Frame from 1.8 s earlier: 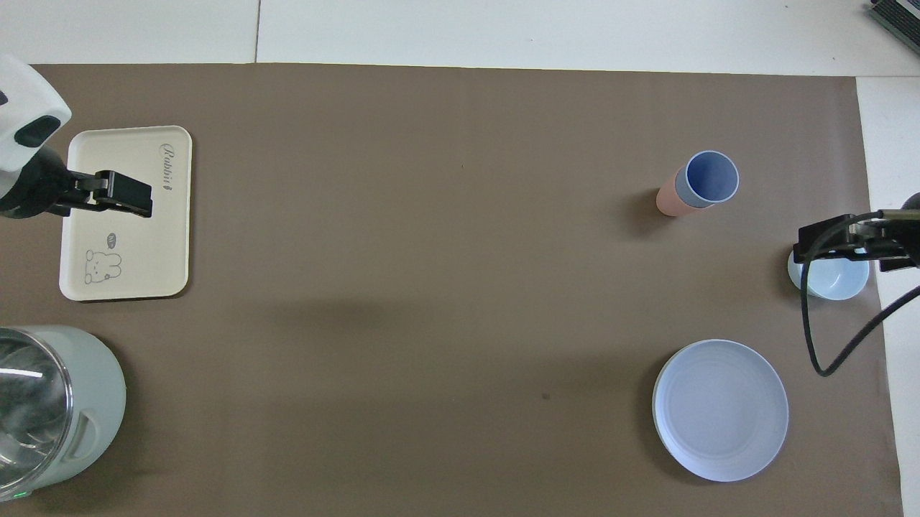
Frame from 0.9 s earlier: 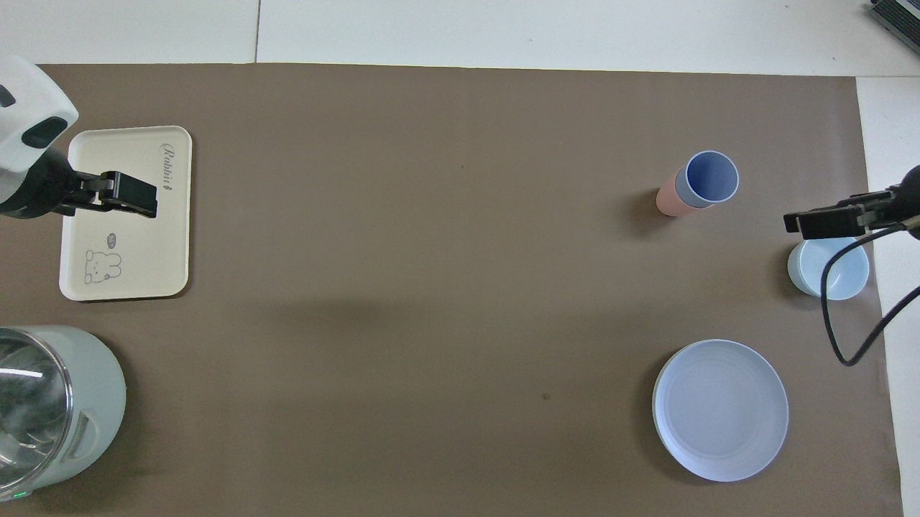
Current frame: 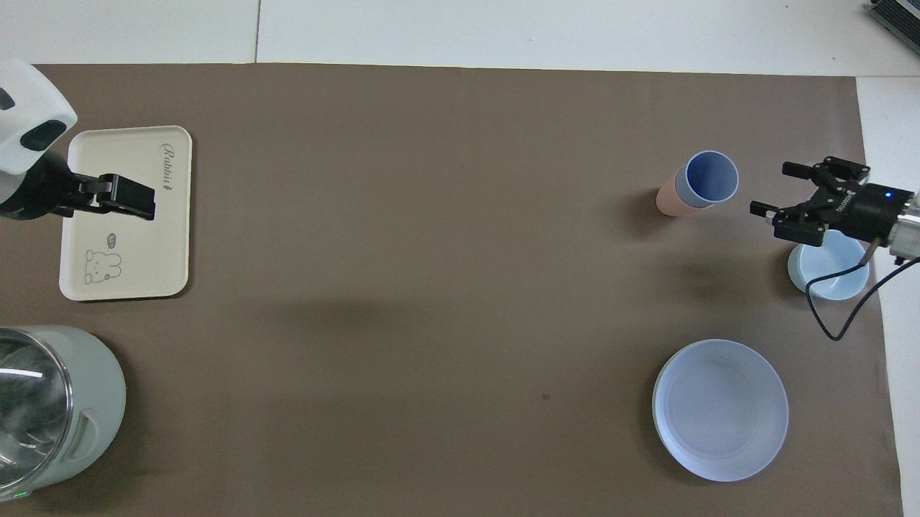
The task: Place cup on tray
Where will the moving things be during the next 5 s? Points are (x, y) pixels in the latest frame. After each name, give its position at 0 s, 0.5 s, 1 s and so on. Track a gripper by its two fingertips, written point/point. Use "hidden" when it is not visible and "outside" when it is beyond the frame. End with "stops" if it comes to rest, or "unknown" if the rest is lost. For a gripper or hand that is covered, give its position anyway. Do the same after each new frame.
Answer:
blue cup: (699, 184) (699, 184) (699, 184) (699, 184) (699, 184) (702, 168) (709, 153) (701, 154) (650, 173) (585, 203) (545, 219)
pink cup: (687, 192) (687, 192) (687, 192) (687, 192) (687, 192) (693, 178) (702, 169) (699, 176) (663, 198) (631, 215) hidden
robot's left gripper: (146, 210)/(69, 208) (140, 211)/(64, 208) (138, 211)/(62, 209) (138, 212)/(62, 209) (140, 214)/(64, 211) (138, 214)/(62, 211) (143, 215)/(67, 211) (191, 180)/(128, 190) (289, 132)/(246, 162) (395, 99)/(367, 131) (473, 161)/(439, 186)
robot's right gripper: (786, 167)/(756, 204) (743, 179)/(714, 216) (725, 179)/(695, 215) (706, 173)/(675, 208) (703, 169)/(671, 203) (703, 160)/(674, 190) (706, 135)/(673, 171) (709, 150)/(675, 191) (649, 168)/(614, 213) (598, 199)/(565, 248) (573, 206)/(540, 257)

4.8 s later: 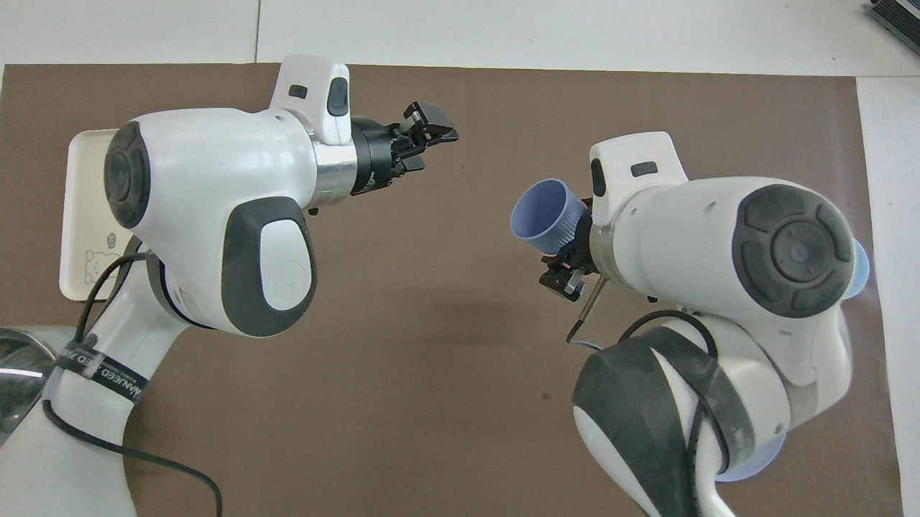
blue cup: (555, 221) (535, 217) (533, 217) (532, 216) (516, 210) (379, 144) (272, 148) (153, 154) (62, 161) (82, 170) (96, 177)
pink cup: hidden hidden hidden hidden hidden (556, 234) (578, 203) (622, 168) (662, 145) (683, 176) (677, 187)
robot's left gripper: (449, 128)/(418, 156) (486, 175)/(451, 199) (509, 201)/(479, 218) (496, 214)/(493, 215) (481, 212)/(479, 213) (320, 141)/(318, 143) (139, 139)/(136, 141) (8, 143)/(6, 144) (3, 154)/(1, 154) (39, 163)/(37, 163) (58, 161)/(51, 163)
robot's right gripper: (587, 206)/(554, 257) (566, 203)/(533, 253) (566, 202)/(532, 252) (566, 202)/(532, 252) (560, 205)/(526, 255) (567, 200)/(533, 249) (609, 149)/(567, 191) (656, 119)/(614, 154) (677, 120)/(642, 153) (695, 157)/(664, 188) (689, 166)/(659, 195)

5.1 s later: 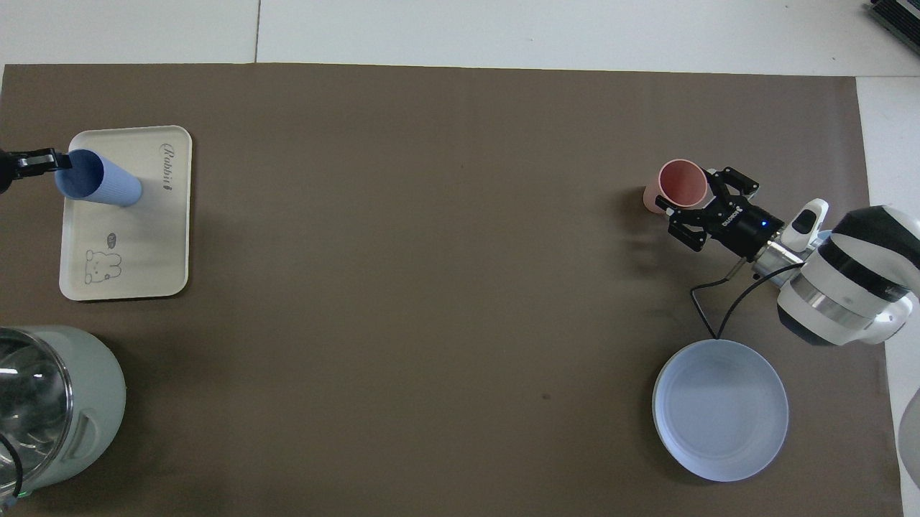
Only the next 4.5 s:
robot's left gripper: (62, 160)/(48, 163) (96, 144)/(42, 151) (154, 163)/(90, 161) (111, 226)/(30, 221) (111, 260)/(29, 254) (117, 246)/(36, 240) (112, 243)/(30, 237) stops
robot's right gripper: (687, 167)/(657, 196) (702, 157)/(665, 192) (716, 144)/(677, 186) (763, 143)/(723, 195) (792, 159)/(742, 205) (784, 182)/(724, 215) (804, 228)/(730, 239) (885, 245)/(805, 241) (877, 244)/(798, 240) (878, 252)/(799, 248)

